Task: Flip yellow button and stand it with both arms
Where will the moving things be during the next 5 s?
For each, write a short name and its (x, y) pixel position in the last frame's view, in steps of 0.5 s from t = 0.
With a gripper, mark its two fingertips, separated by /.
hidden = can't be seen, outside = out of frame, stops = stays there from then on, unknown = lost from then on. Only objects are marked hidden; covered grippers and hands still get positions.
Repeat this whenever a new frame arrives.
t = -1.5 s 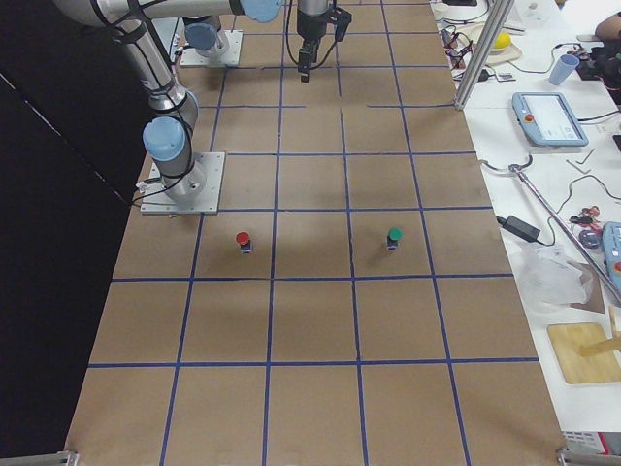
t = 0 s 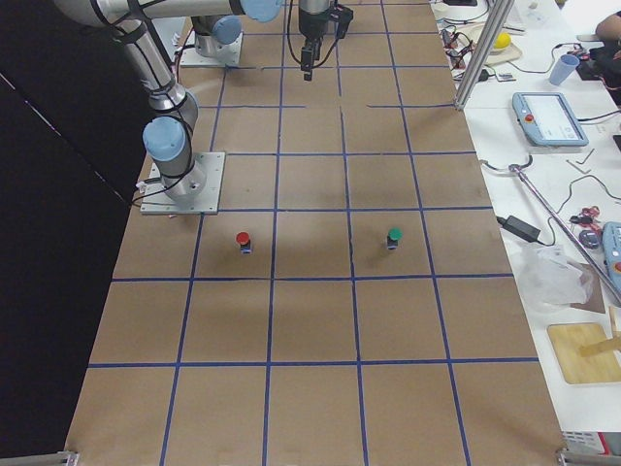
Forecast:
robot's left gripper: (325, 0)/(310, 5) (322, 10)/(307, 13) (322, 10)/(308, 14) (322, 10)/(311, 13) (322, 9)/(315, 11) (324, 7)/(317, 8) (324, 4)/(318, 4) (323, 11)/(320, 7) (319, 4)/outside outside outside
robot's right gripper: (316, 62)/(308, 80) (316, 62)/(308, 80) (316, 62)/(308, 80) (315, 63)/(307, 81) (314, 64)/(307, 82) (312, 67)/(304, 84) (314, 62)/(305, 81) (327, 40)/(310, 62) (334, 21)/(314, 43) (337, 1)/(315, 22) outside/(313, 10)

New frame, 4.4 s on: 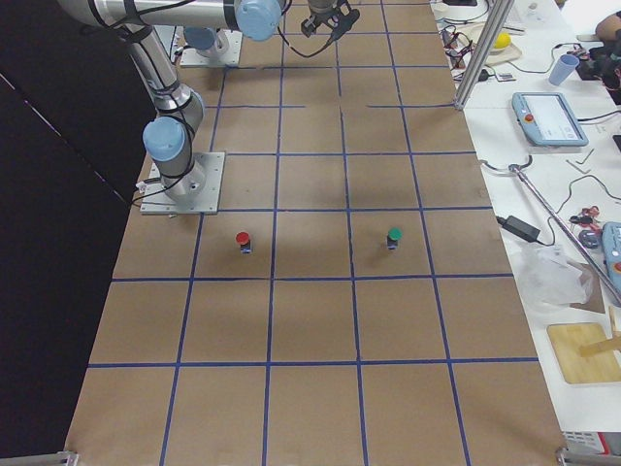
robot's left gripper: outside outside outside outside outside outside outside outside (317, 1)/outside (325, 10)/(325, 4) outside/(329, 6)
robot's right gripper: (336, 6)/(314, 29) outside/(314, 12) outside/(304, 11) outside/(295, 12) outside/(298, 5) outside/(300, 3) outside/(305, 1) outside/(305, 2) (324, 16)/(313, 24) (322, 70)/(315, 80) (319, 113)/(319, 124)

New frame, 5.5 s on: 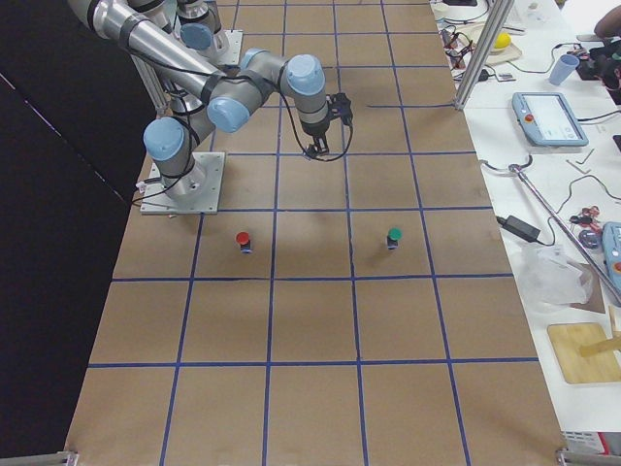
yellow push button: (312, 149) (313, 175) (313, 201) (316, 215) (318, 229) stops
robot's right gripper: (318, 152)/(322, 162) (311, 171)/(319, 179) (315, 190)/(325, 195) (321, 216)/(332, 219) (319, 224)/(330, 226) (316, 226)/(328, 229) (308, 224)/(334, 230) (308, 212)/(332, 226) (308, 198)/(324, 219) (315, 161)/(318, 189) (323, 109)/(318, 132)

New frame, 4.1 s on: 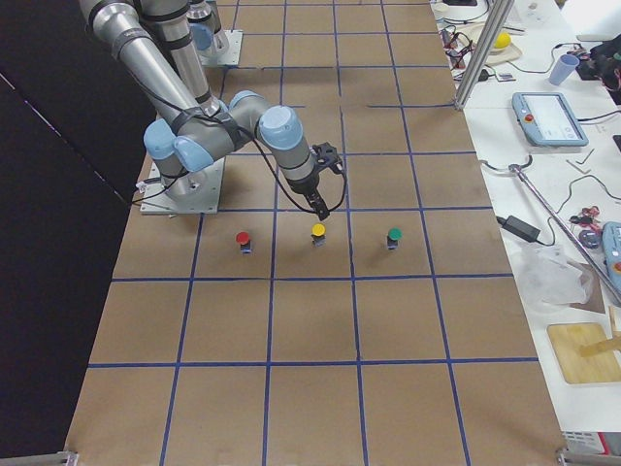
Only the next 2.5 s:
robot's right gripper: (308, 195)/(323, 217) (317, 154)/(319, 181) (324, 104)/(317, 126) (317, 77)/(310, 96) (309, 71)/(302, 89) (307, 70)/(300, 89)

